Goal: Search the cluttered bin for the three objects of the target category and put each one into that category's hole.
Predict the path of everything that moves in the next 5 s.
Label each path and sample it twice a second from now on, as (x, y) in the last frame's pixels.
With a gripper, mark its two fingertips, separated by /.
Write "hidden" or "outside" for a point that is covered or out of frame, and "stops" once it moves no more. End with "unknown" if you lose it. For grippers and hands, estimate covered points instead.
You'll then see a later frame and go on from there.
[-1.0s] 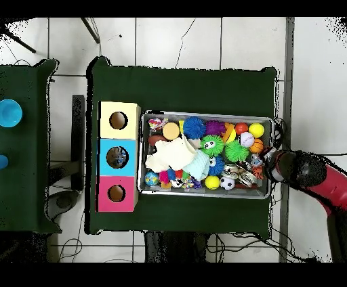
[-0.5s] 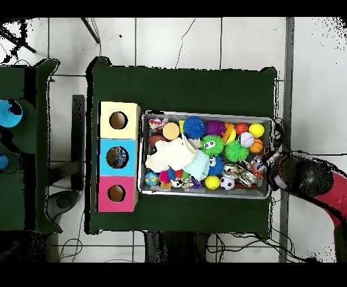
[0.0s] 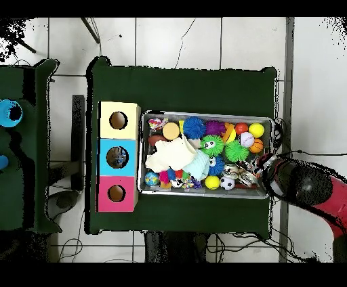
small blue-and-white wrapped candy: (255, 163) (248, 168) (245, 169) (238, 174) (215, 187) (211, 193) (192, 198) (183, 194) (158, 200) (156, 208) (154, 223)
gripper: (266, 163)/(269, 166) (260, 167)/(262, 170) (258, 171)/(260, 174) (248, 180)/(251, 183) (223, 190)/(226, 193) (220, 198)/(223, 201) (202, 202)/(204, 205) (191, 197)/(193, 200) (166, 204)/(168, 207) (164, 212)/(165, 216) (168, 235)/(169, 240)

